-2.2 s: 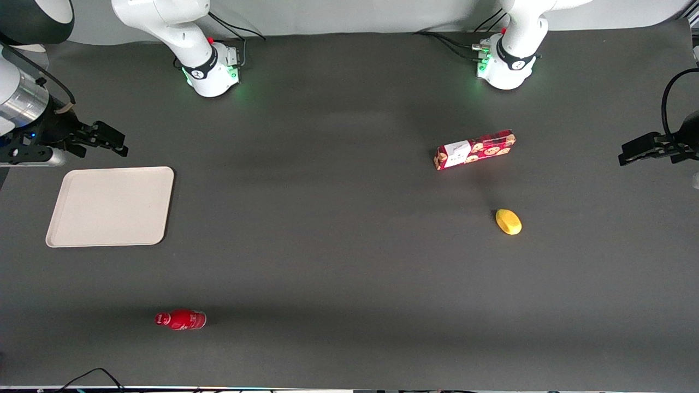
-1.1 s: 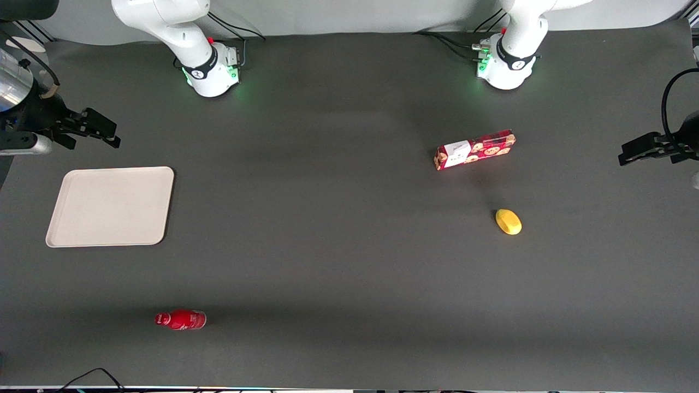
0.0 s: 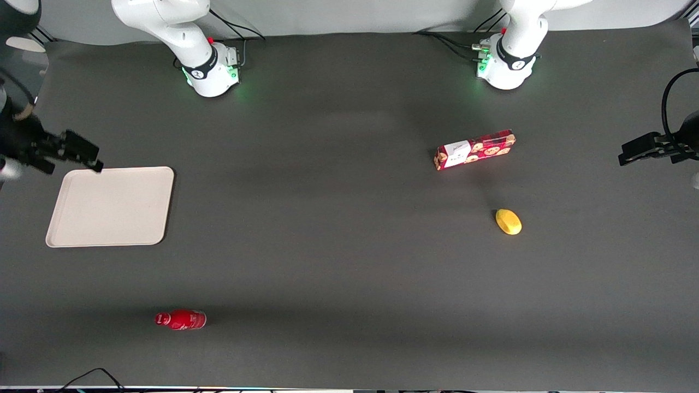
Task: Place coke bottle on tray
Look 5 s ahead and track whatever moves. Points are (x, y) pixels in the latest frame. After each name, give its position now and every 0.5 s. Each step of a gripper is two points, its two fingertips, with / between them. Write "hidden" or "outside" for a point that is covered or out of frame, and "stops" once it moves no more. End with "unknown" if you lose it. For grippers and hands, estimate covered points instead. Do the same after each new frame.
red coke bottle: (182, 320) (182, 320) (182, 320) (182, 320) (182, 320) (182, 320) (182, 320) (169, 303) (152, 278) (108, 222) (37, 156)
left gripper: (102, 169)/(98, 152) (124, 227)/(123, 211) (146, 285)/(148, 271) (164, 323)/(168, 309) (175, 324)/(178, 311) (170, 323)/(173, 312) (168, 323)/(172, 312) (153, 308)/(155, 297) (133, 284)/(135, 272) (84, 224)/(86, 213) (15, 165)/(19, 156)

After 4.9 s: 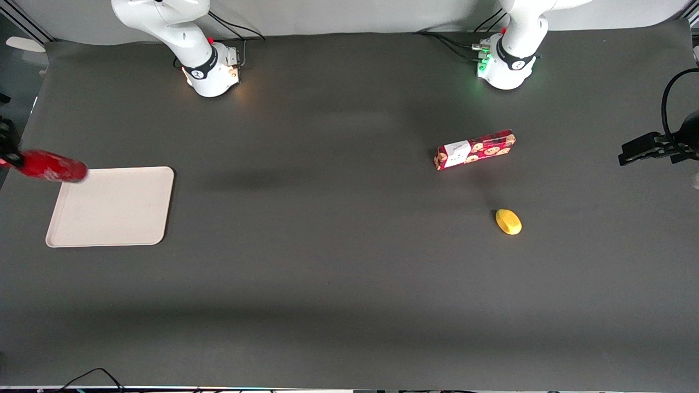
red coke bottle: (48, 166) (5, 133) (11, 173) (27, 183) (41, 193) (45, 191) (51, 180) (55, 183) (59, 186) stops
left gripper: (15, 165)/(19, 156) outside outside outside (14, 190)/(19, 181) (18, 186)/(25, 178) (21, 175)/(32, 167) (19, 179)/(39, 169) (16, 182)/(45, 170) (31, 178)/(60, 164) (71, 163)/(85, 148)

